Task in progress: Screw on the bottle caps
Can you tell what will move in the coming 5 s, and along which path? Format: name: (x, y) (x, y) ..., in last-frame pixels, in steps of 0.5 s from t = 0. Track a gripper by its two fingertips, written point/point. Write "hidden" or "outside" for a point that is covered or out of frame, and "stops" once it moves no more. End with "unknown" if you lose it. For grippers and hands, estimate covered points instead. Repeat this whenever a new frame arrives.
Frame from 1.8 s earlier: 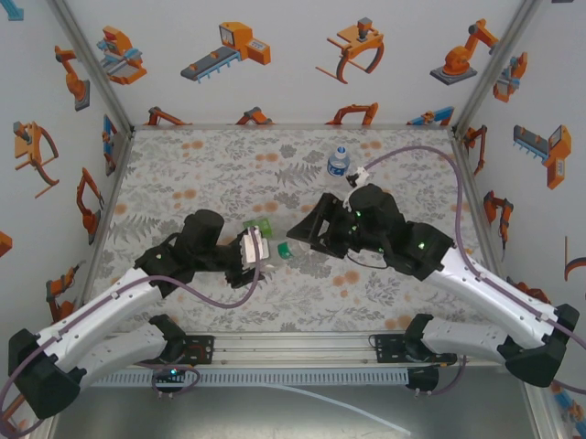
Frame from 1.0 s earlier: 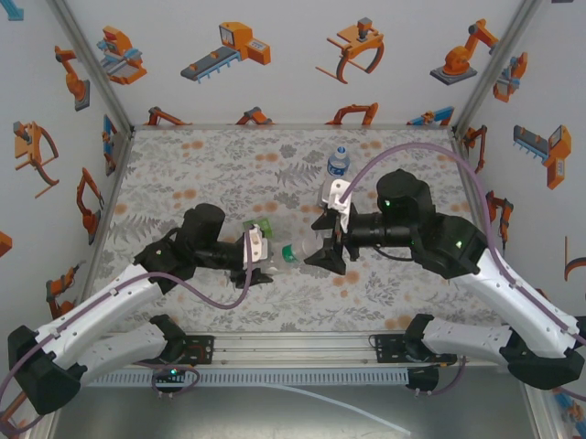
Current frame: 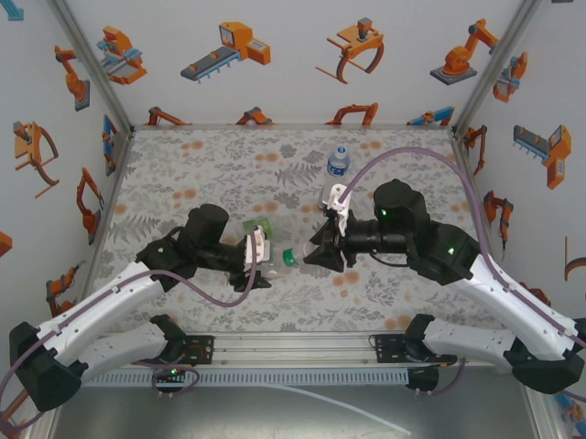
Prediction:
clear bottle with green neck and white cap: (274, 261) (274, 255) (277, 249) (281, 244) (288, 232) (302, 204) (314, 170) stops
robot's left gripper: (279, 259)/(278, 280) (276, 253)/(277, 273) (274, 246)/(278, 267) (282, 238)/(286, 258) (272, 224)/(282, 253) (240, 205)/(259, 232) (219, 204)/(243, 221) (223, 206)/(246, 222) (227, 207)/(248, 224) (239, 204)/(256, 220) (256, 204)/(269, 221)
robot's right gripper: (299, 246)/(303, 231) (307, 221)/(317, 223) (306, 210)/(317, 216) (296, 205)/(309, 211) (301, 202)/(314, 206) (313, 163)/(328, 165) (306, 136)/(320, 134) (310, 136)/(323, 135) (309, 137)/(327, 135) (323, 133)/(343, 132) (347, 160)/(370, 159)

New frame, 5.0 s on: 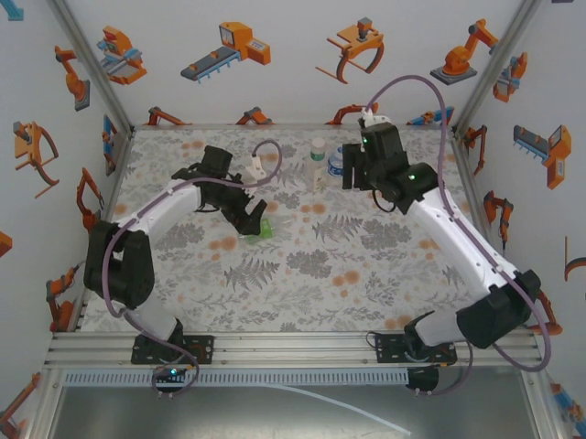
clear bottle with lime green label: (263, 228) (263, 228) (263, 228) (261, 228) (260, 232) (265, 213) (260, 200) (257, 197) (258, 198) (257, 199) (252, 197)
robot's left gripper: (256, 203)/(269, 220) (263, 217)/(275, 235) (266, 222)/(277, 238) (267, 222)/(276, 235) (267, 228)/(275, 239) (267, 204)/(275, 215) (266, 193)/(271, 209) (264, 194)/(264, 215) (266, 197)/(266, 218) (271, 195)/(270, 221) (272, 198)/(270, 220)
robot's right gripper: (347, 160)/(369, 159) (357, 171)/(380, 171) (360, 175)/(382, 175) (364, 179)/(386, 179) (364, 181)/(386, 181) (339, 179)/(356, 177) (297, 186)/(310, 166) (258, 196)/(263, 166) (252, 194)/(255, 174) (250, 191)/(253, 170) (250, 189)/(253, 167)

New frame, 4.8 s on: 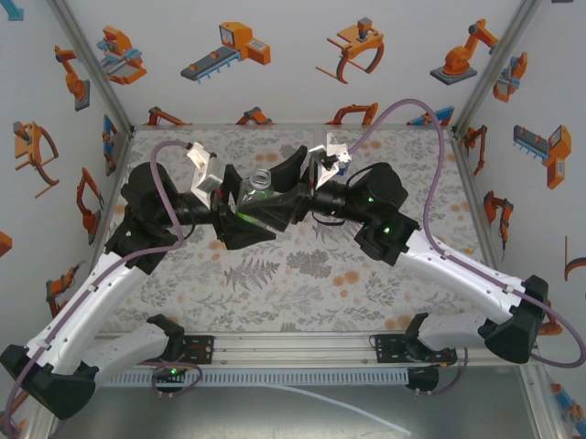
clear bottle with lime green label: (255, 198) (248, 195) (240, 192) (233, 192) (232, 203) (230, 209) stops
robot's left gripper: (272, 197)/(270, 221) (270, 200)/(269, 221) (250, 191)/(254, 209) (244, 196)/(251, 211) (240, 207)/(249, 221) (232, 207)/(243, 220) stops
robot's right gripper: (250, 190)/(253, 168) (249, 191)/(252, 168) (265, 187)/(280, 156) (308, 182)/(330, 177) (330, 207)/(349, 208) (331, 212)/(345, 213) (332, 219)/(345, 220) (333, 221)/(344, 222) (325, 231)/(336, 231) (303, 263)/(313, 261) (303, 264)/(316, 261)

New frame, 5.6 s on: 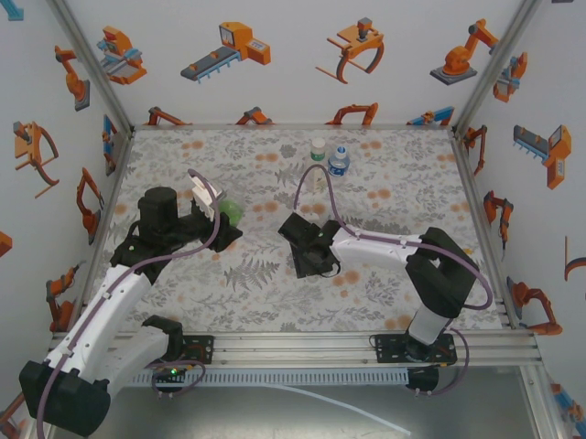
robot's right gripper: (300, 261)/(314, 258) (300, 262)/(314, 259) (302, 264)/(315, 262) (302, 260)/(307, 259) (299, 267)/(311, 265) (289, 281)/(303, 277) stops

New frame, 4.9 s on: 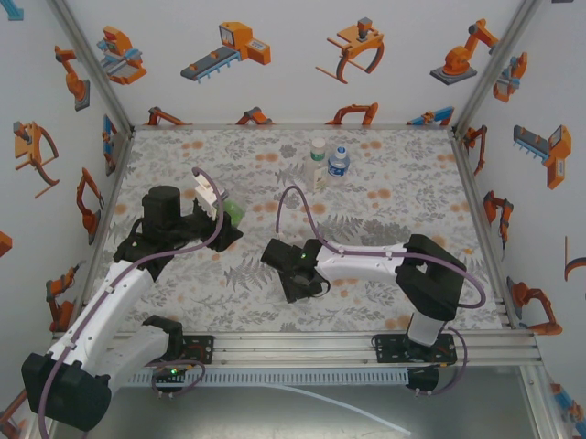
robot's right gripper: (289, 285)/(303, 281) (289, 283)/(303, 279) (289, 282)/(304, 278) (290, 283)/(304, 279) (290, 282)/(304, 279) (292, 283)/(306, 279) (292, 283)/(306, 279) (294, 286)/(306, 282) (299, 275)/(310, 272) (304, 256)/(317, 253) (303, 252)/(316, 249)

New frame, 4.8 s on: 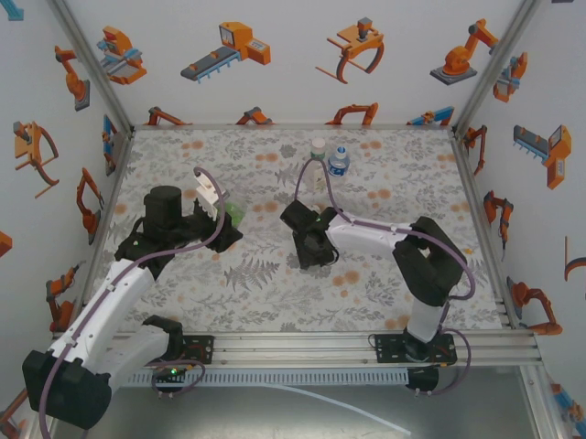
robot's right gripper: (304, 253)/(317, 251) (303, 252)/(315, 249) (303, 253)/(315, 251) (303, 256)/(315, 253) (305, 252)/(311, 252) (325, 248)/(338, 252) (305, 243)/(320, 242) (304, 252)/(317, 250) (303, 252)/(316, 250) (305, 254)/(316, 252) (304, 248)/(314, 246)

